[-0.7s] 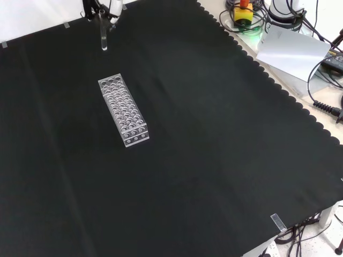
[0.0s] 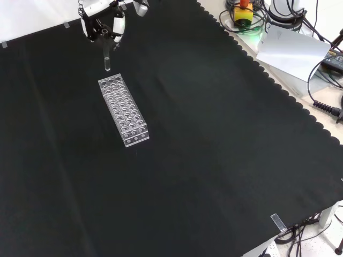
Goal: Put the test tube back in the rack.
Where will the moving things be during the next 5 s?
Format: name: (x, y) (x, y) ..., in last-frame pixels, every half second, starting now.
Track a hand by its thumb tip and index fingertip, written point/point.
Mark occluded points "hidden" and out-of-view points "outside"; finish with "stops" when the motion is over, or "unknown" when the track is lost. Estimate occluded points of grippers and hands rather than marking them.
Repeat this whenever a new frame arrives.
clear glass test tube: (106, 51) (108, 56) (110, 60) (112, 65) (111, 67) (111, 69) (111, 72) (111, 75) (112, 78) (112, 81) (113, 83)
black and white robot hand: (113, 48)/(101, 43) (115, 53)/(103, 48) (116, 57)/(105, 53) (117, 62)/(106, 58) (116, 65)/(105, 61) (115, 67)/(105, 63) (116, 69)/(105, 66) (116, 72)/(106, 69) (116, 76)/(106, 73) (117, 78)/(107, 76) (118, 80)/(107, 78)

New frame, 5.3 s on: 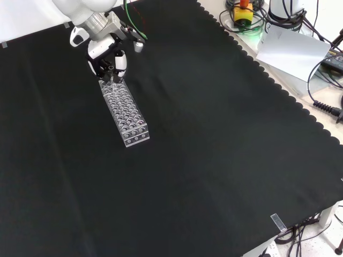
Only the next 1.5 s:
black and white robot hand: (118, 81)/(108, 79) (119, 81)/(104, 79) (122, 79)/(92, 82) (122, 76)/(91, 79)

